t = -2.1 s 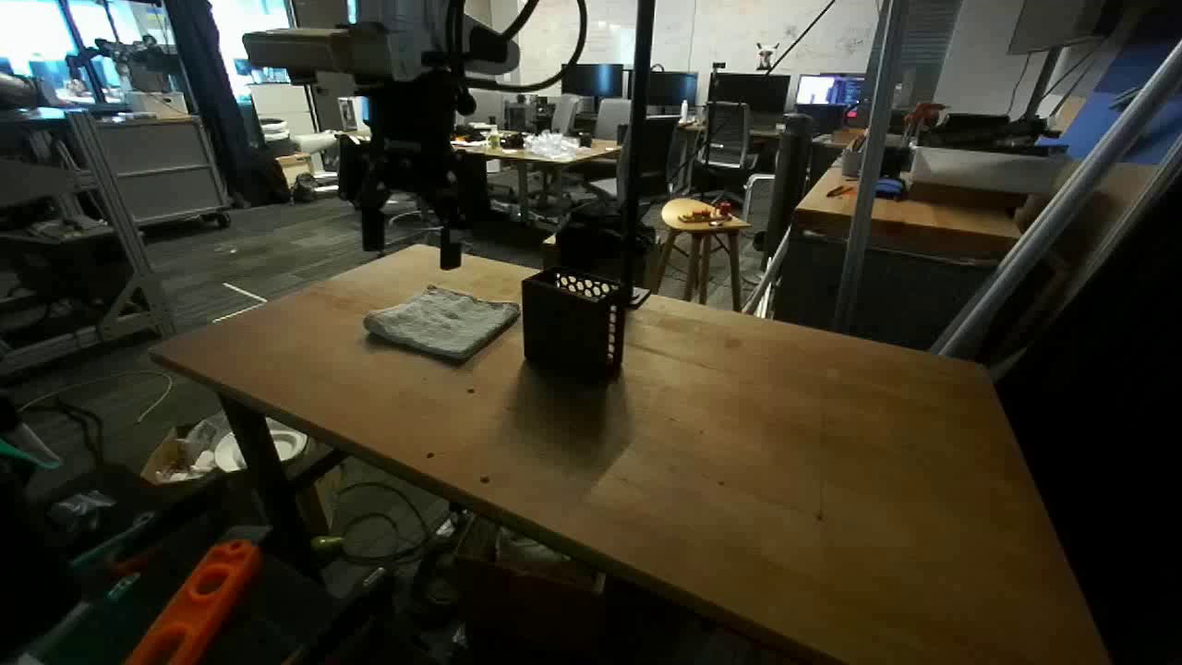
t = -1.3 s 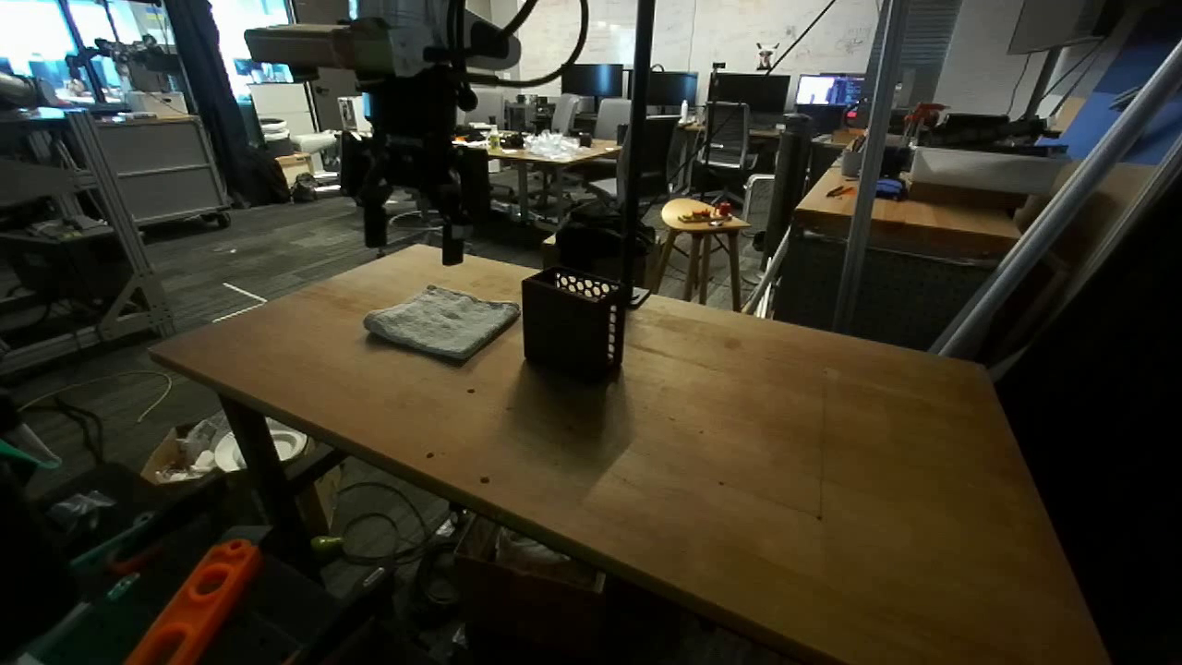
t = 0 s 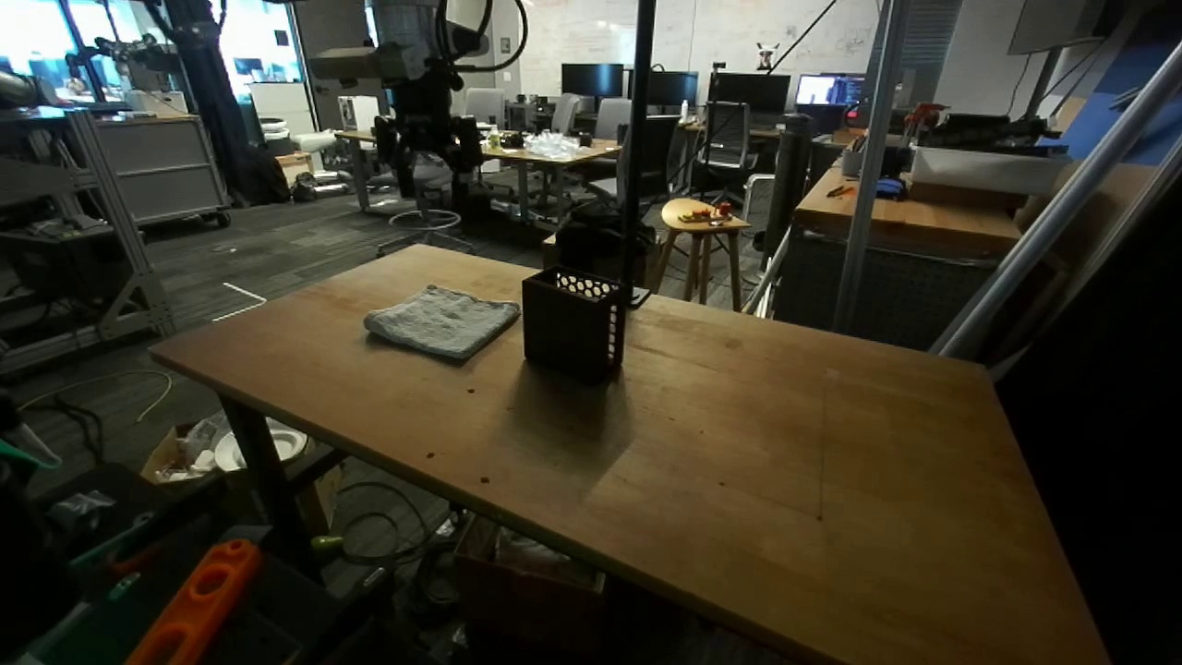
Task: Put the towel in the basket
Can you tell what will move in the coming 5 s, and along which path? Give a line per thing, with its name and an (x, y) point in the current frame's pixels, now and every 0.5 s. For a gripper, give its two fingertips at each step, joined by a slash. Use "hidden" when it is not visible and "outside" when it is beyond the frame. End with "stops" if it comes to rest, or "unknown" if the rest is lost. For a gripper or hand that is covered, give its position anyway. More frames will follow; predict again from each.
grey towel: (441, 321) (441, 321) (441, 321) (441, 321) (441, 322) (436, 323) (432, 324) (429, 320) (430, 296) (455, 263) (515, 246)
gripper: (463, 202)/(412, 199) (485, 201)/(439, 202) (491, 242)/(448, 240) (494, 274)/(450, 272) (487, 294)/(442, 291) (478, 321)/(434, 317) (465, 333)/(432, 329) (446, 319)/(440, 319) (440, 284)/(437, 283) (463, 248)/(459, 248) (526, 234)/(522, 234)

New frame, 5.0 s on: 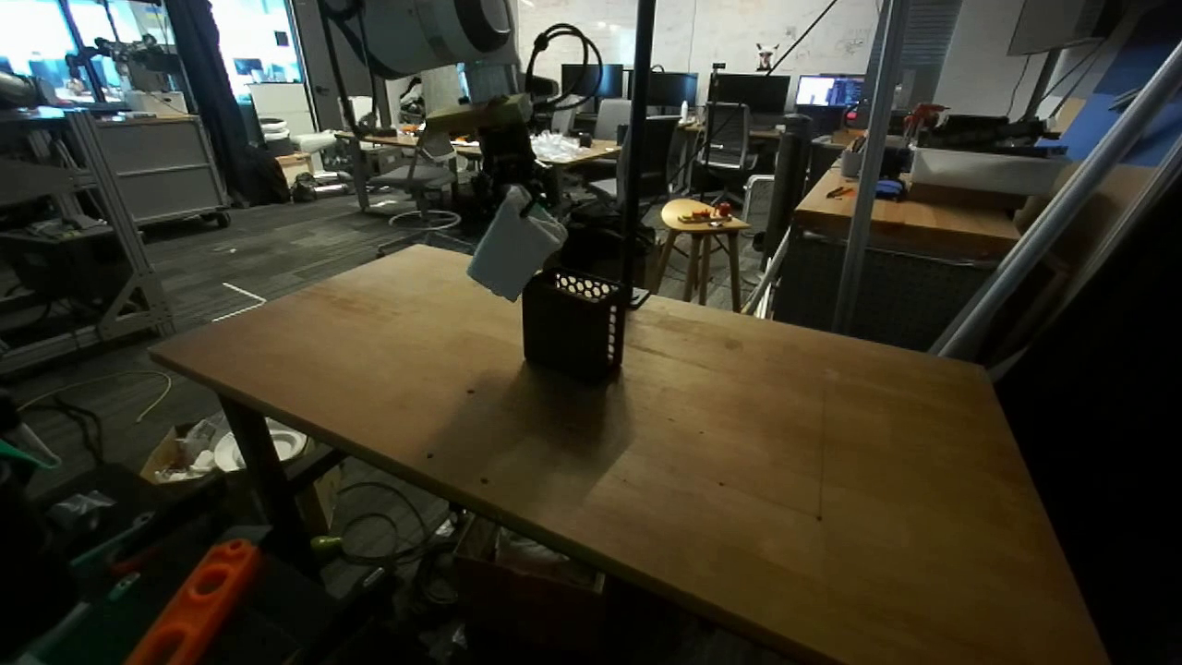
grey towel: (515, 246) (555, 258) (562, 272) (563, 284) (563, 292) (562, 295) (557, 292) stops
gripper: (526, 234)/(522, 234) (573, 243)/(569, 244) (593, 255)/(589, 256) (575, 286)/(571, 285) (567, 296)/(563, 295) (561, 302)/(557, 301) (559, 302)/(546, 298) (579, 274)/(534, 267) (568, 241)/(515, 240) (562, 235)/(532, 237) (558, 224)/(555, 224)

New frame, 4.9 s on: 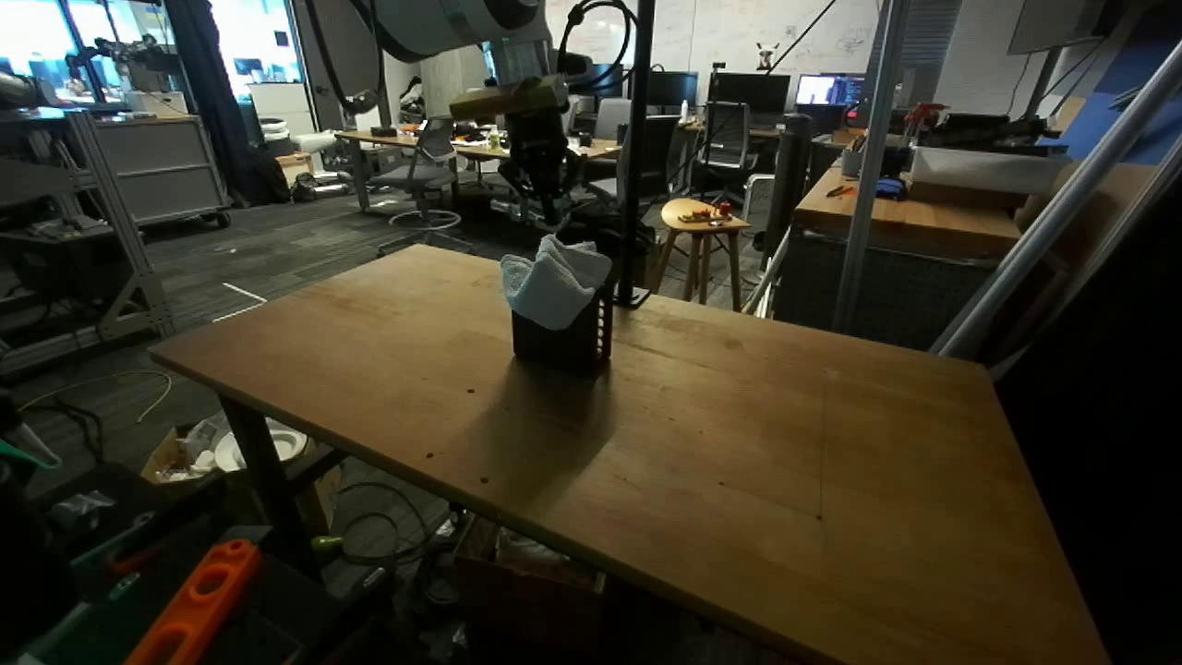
gripper: (559, 226)/(553, 227) (558, 234)/(553, 234) (558, 266)/(553, 266) (558, 285)/(554, 285) (555, 295)/(551, 294) (547, 305)/(542, 305) (542, 303)/(537, 302) (537, 285)/(532, 284) (544, 251)/(538, 251) (564, 236)/(551, 237) (570, 236)/(524, 239)

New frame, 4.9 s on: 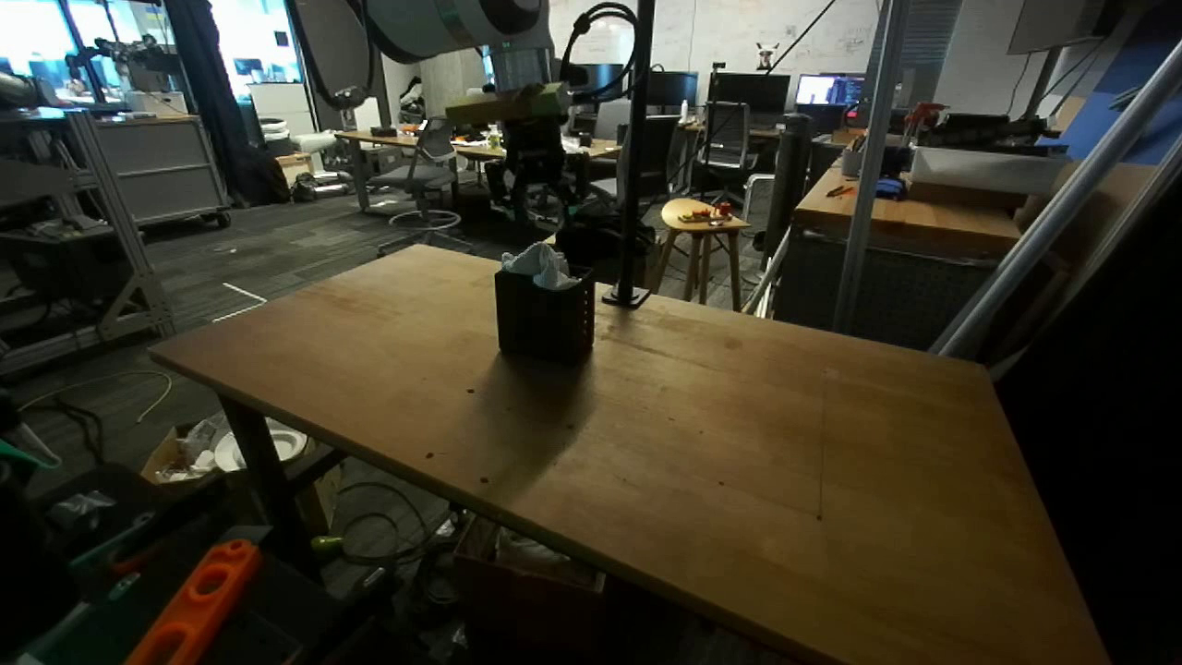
grey towel: (543, 286) (543, 286) (543, 286) (543, 288) (543, 288) (541, 281) (541, 280) (537, 292) (526, 304) (514, 315) (516, 315)
black perforated basket: (545, 308) (545, 308) (545, 308) (545, 308) (545, 308) (545, 308) (545, 307) (540, 307) (526, 307) (513, 307) (516, 306)
gripper: (570, 234)/(528, 237) (563, 258)/(512, 259) (547, 269)/(528, 269) (554, 272)/(525, 272) (543, 279)/(538, 279) (548, 251)/(543, 251) (537, 255)/(532, 256) (532, 273)/(527, 272) (507, 313)/(502, 312) (502, 316)/(496, 315) (518, 304)/(500, 299)

